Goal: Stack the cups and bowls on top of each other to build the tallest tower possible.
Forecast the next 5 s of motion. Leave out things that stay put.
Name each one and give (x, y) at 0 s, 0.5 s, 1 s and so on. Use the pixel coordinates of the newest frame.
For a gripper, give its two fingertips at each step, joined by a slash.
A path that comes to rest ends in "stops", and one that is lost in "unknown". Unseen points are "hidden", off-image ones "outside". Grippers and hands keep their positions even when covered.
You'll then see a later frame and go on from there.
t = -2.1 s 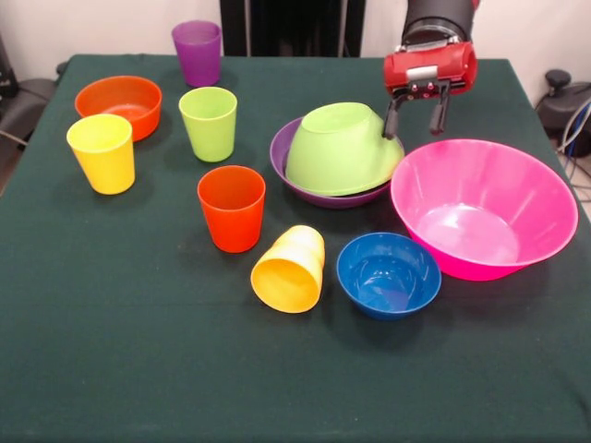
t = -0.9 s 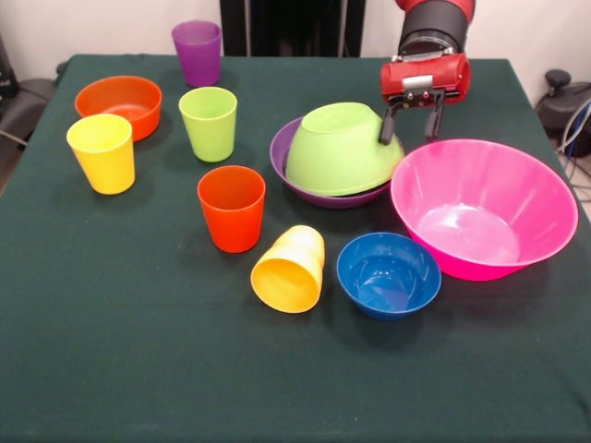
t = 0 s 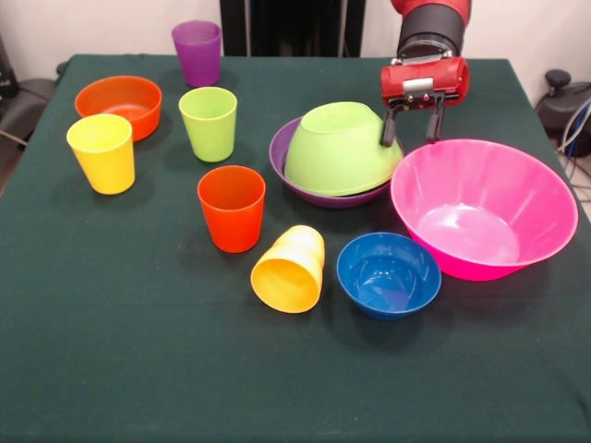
light green bowl: (344, 150) (344, 150) (343, 150) (343, 150) (340, 149) (337, 149) (337, 148) (335, 147) (332, 147) (325, 143) (316, 140)
purple bowl: (335, 160) (335, 160) (335, 159) (335, 159) (334, 158) (331, 158) (331, 158) (329, 158) (327, 157) (319, 154) (309, 151)
gripper: (428, 137)/(394, 140) (431, 137)/(396, 140) (425, 138)/(391, 141) (424, 137)/(389, 141) (420, 135)/(385, 139) (415, 136)/(381, 140) (415, 136)/(381, 140) (416, 137)/(381, 140) (413, 136)/(379, 140) (404, 131)/(370, 134) (394, 128)/(361, 130)

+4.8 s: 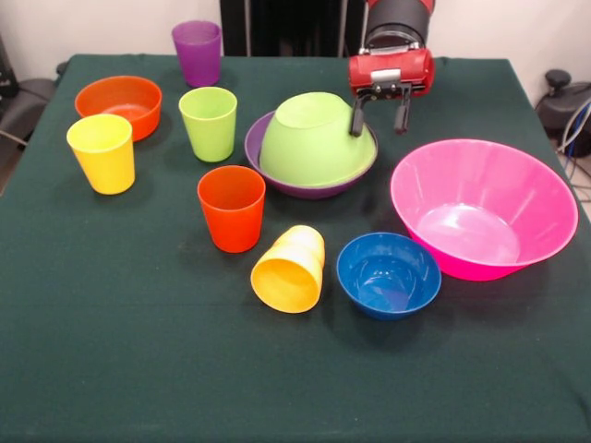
light green bowl: (318, 140) (311, 138) (309, 138) stops
purple bowl: (311, 151) (304, 150) (302, 150) (302, 150) (300, 150) (295, 150) stops
gripper: (397, 129)/(363, 131) (389, 126)/(356, 127) (394, 118)/(361, 119) (403, 100)/(369, 102) (376, 100)/(344, 101) (360, 93)/(328, 93) (361, 87)/(328, 88) (358, 89)/(326, 89) (351, 93)/(319, 92) (352, 97)/(320, 96) (350, 101)/(318, 99)

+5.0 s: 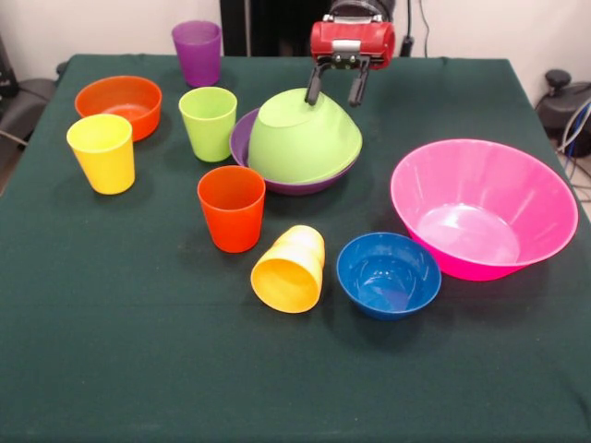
gripper: (350, 101)/(318, 99) (352, 104)/(321, 102) (355, 105)/(323, 104) (365, 102)/(332, 102) (383, 91)/(350, 93) (392, 86)/(358, 89) (389, 99)/(357, 102) (390, 107)/(359, 110) (391, 108)/(360, 111) (390, 108)/(359, 111) (377, 96)/(345, 100)

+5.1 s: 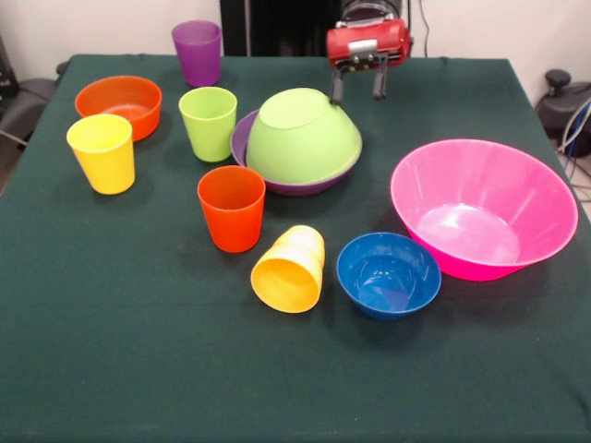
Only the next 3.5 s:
gripper: (373, 93)/(341, 97) (352, 81)/(320, 83) (356, 58)/(324, 61) (367, 36)/(335, 39) (369, 36)/(336, 39) (377, 54)/(345, 58) (379, 65)/(349, 68) (386, 26)/(356, 29)

